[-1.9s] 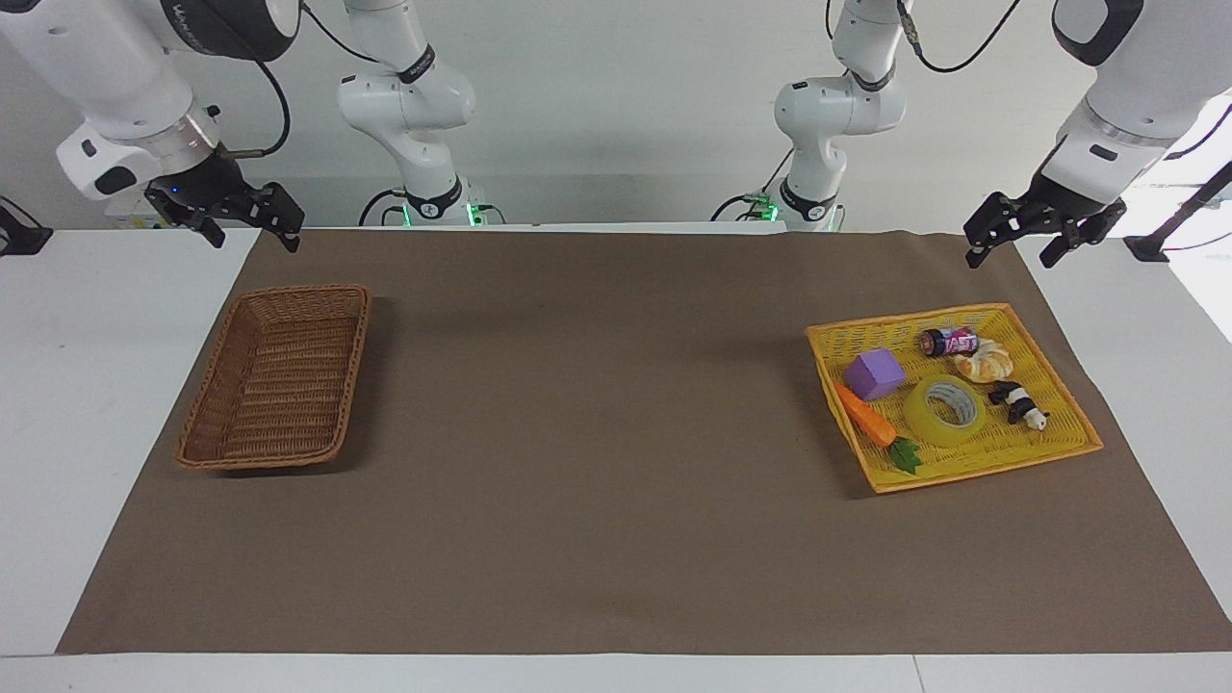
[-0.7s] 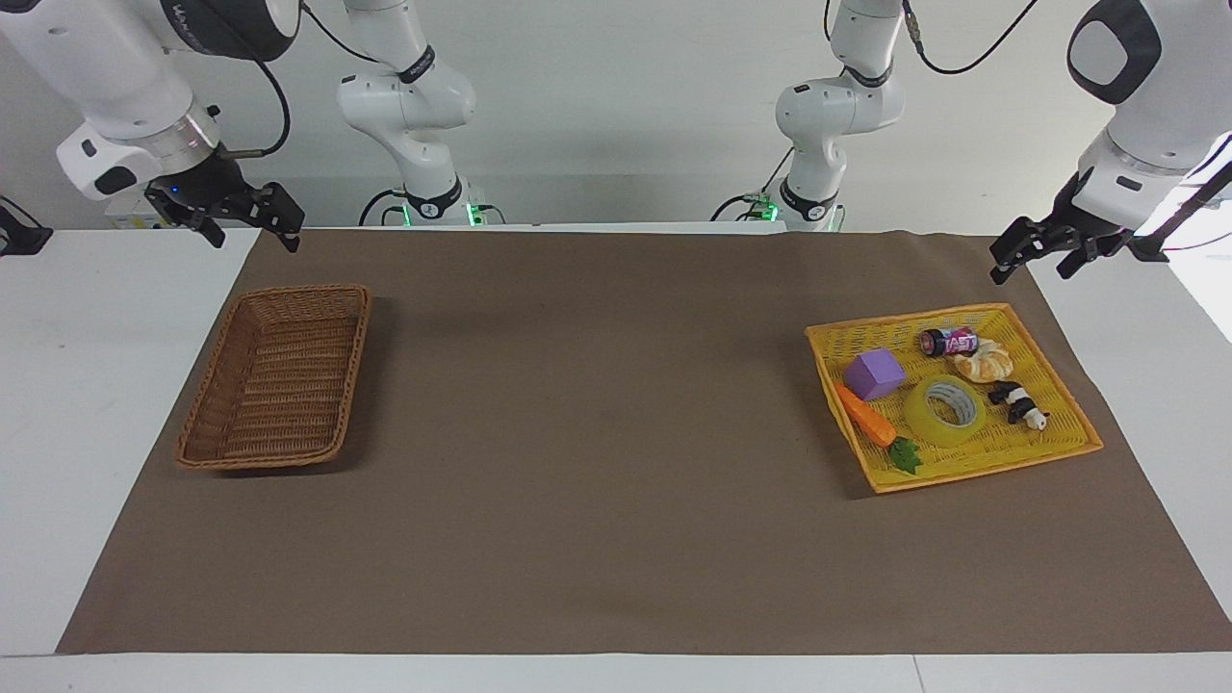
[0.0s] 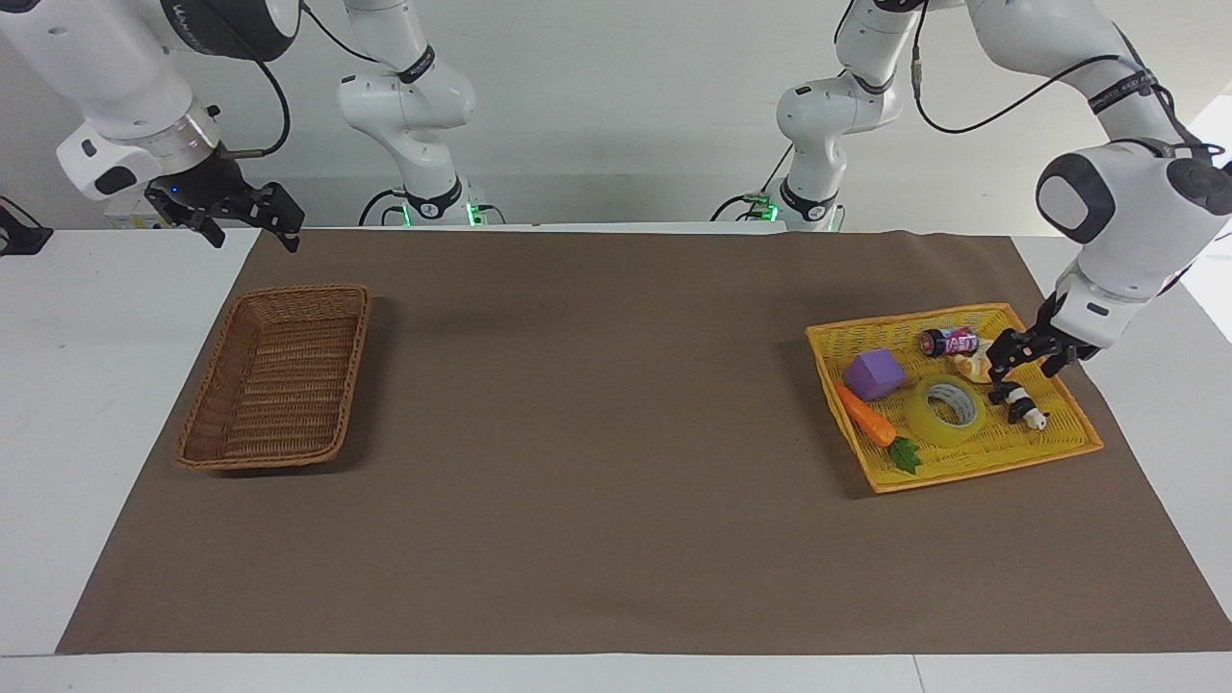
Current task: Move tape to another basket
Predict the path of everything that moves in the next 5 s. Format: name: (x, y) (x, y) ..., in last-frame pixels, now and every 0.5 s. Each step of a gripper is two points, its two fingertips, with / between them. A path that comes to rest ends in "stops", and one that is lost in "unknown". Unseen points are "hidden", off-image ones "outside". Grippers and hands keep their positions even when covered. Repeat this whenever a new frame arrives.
yellow tape roll: (945, 410) (945, 410) (945, 410) (945, 410) (952, 406) (861, 387) (694, 345) (702, 343) (726, 342) (727, 333) (731, 329)
robot's left gripper: (996, 380)/(1045, 375) (985, 404)/(1022, 399) (961, 413)/(994, 409) (963, 412)/(974, 411) (968, 410)/(979, 408) (899, 390)/(912, 388) (707, 351)/(719, 350) (711, 358)/(723, 357) (748, 346)/(761, 345) (743, 342)/(756, 341) (752, 336)/(764, 335)
robot's right gripper: (223, 242)/(292, 247) (223, 242)/(292, 247) (223, 242)/(292, 247) (223, 242)/(292, 247) (223, 242)/(292, 247) (223, 242)/(292, 247) (239, 235)/(308, 238) (364, 277)/(415, 257) (538, 335)/(571, 310) (628, 331)/(659, 302) (661, 342)/(698, 309)

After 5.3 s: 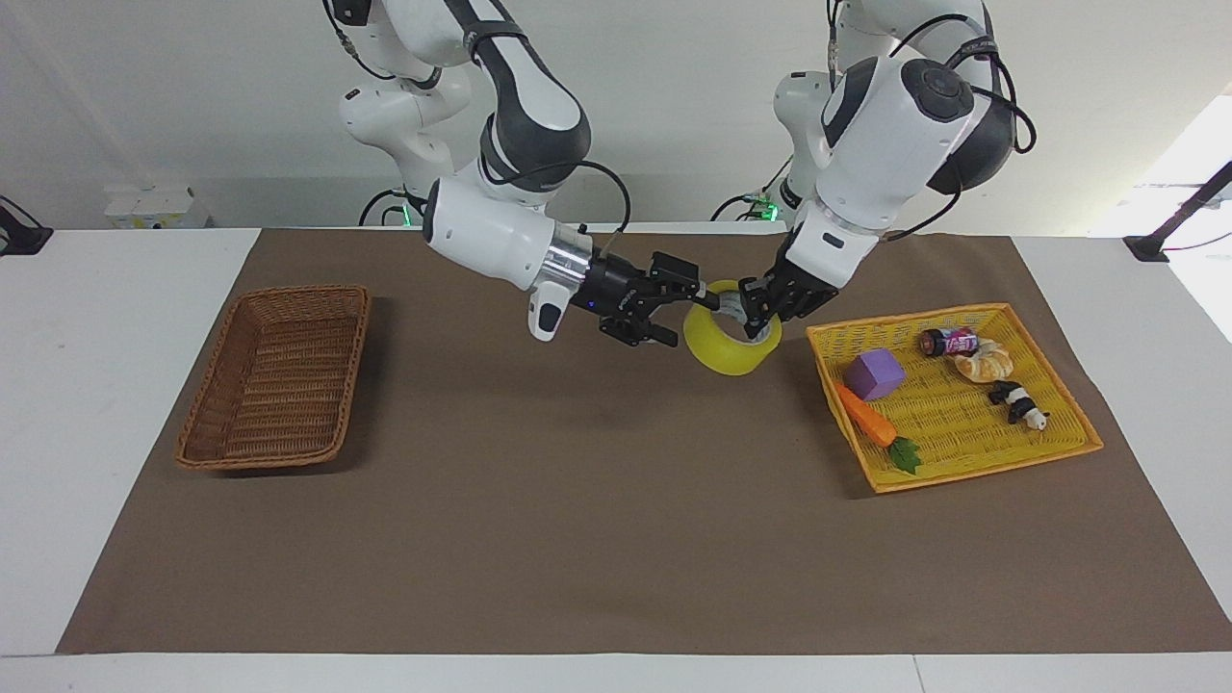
yellow tape roll: (733, 327) (733, 325) (734, 323) (735, 322) (733, 325) (728, 329) (639, 342) (406, 353) (292, 340) (304, 353) (304, 356)
robot's left gripper: (752, 335)/(764, 334) (752, 334)/(764, 333) (752, 331)/(765, 330) (753, 329)/(766, 328) (759, 306)/(798, 304) (901, 281)/(952, 274) (1006, 288)/(1043, 272) (1008, 288)/(1046, 272) (999, 279)/(1053, 258) (990, 281)/(1051, 262) (1007, 283)/(1066, 262)
robot's right gripper: (677, 340)/(715, 306) (687, 336)/(726, 302) (697, 333)/(725, 308) (700, 331)/(723, 312) (699, 335)/(722, 316) (699, 335)/(722, 317) (626, 359)/(646, 342) (365, 365)/(378, 348) (260, 341)/(271, 326) (281, 365)/(295, 352) (269, 365)/(290, 346)

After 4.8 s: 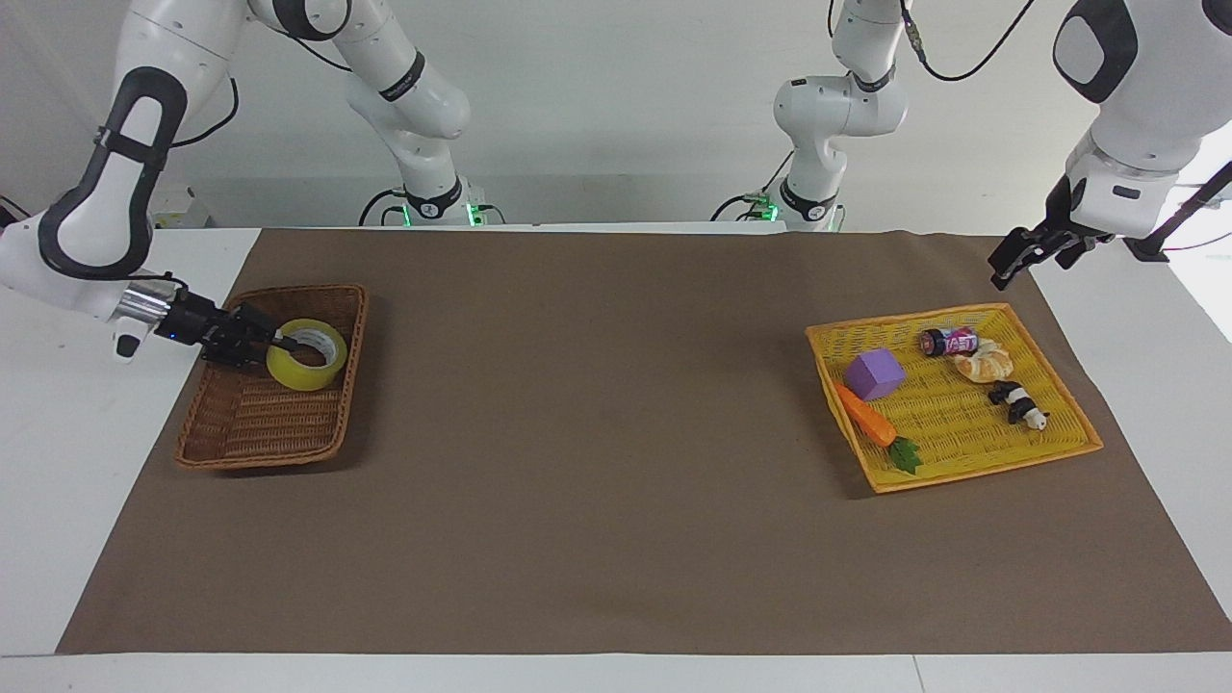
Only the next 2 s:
robot's left gripper: (1001, 284)/(1061, 263) (1004, 283)/(1064, 262) (995, 282)/(1054, 264) (988, 272)/(1050, 263) (976, 274)/(1037, 266)
robot's right gripper: (281, 363)/(295, 349) (237, 366)/(275, 341) (230, 304)/(291, 292) (219, 250)/(288, 245) (218, 252)/(288, 246)

